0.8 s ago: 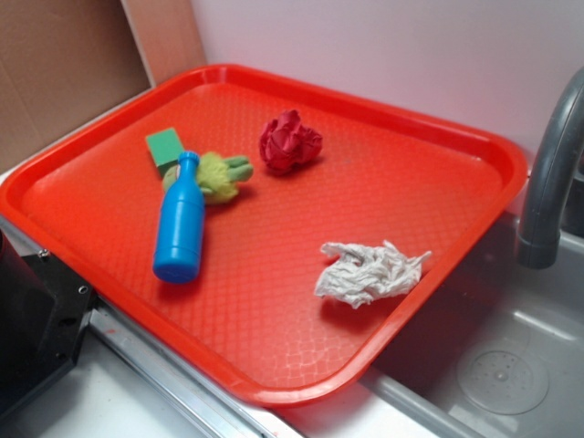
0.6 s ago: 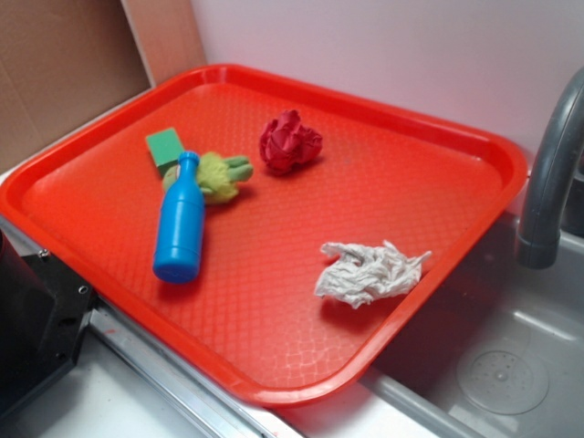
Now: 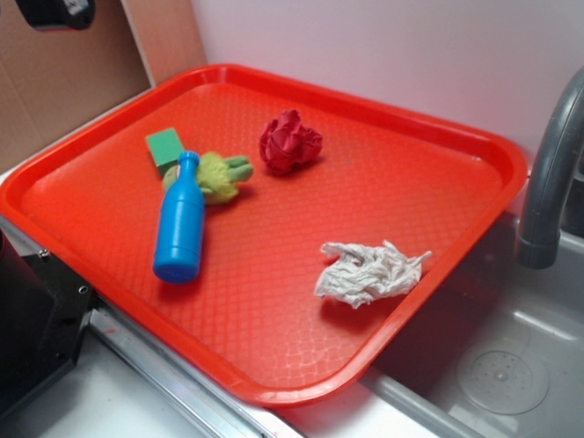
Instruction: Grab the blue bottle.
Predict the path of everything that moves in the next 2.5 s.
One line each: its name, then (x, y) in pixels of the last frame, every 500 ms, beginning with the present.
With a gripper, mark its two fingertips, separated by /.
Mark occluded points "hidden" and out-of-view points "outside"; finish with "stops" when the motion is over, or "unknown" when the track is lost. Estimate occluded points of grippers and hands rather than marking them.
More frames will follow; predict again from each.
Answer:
blue plastic bottle: (181, 224) (181, 224) (181, 224) (179, 217) (169, 186) (159, 154)
robot's right gripper: outside/(70, 26) (44, 117)/(129, 96) (111, 183)/(186, 168) (159, 229)/(226, 220) (157, 241)/(215, 235) (155, 195)/(211, 195)

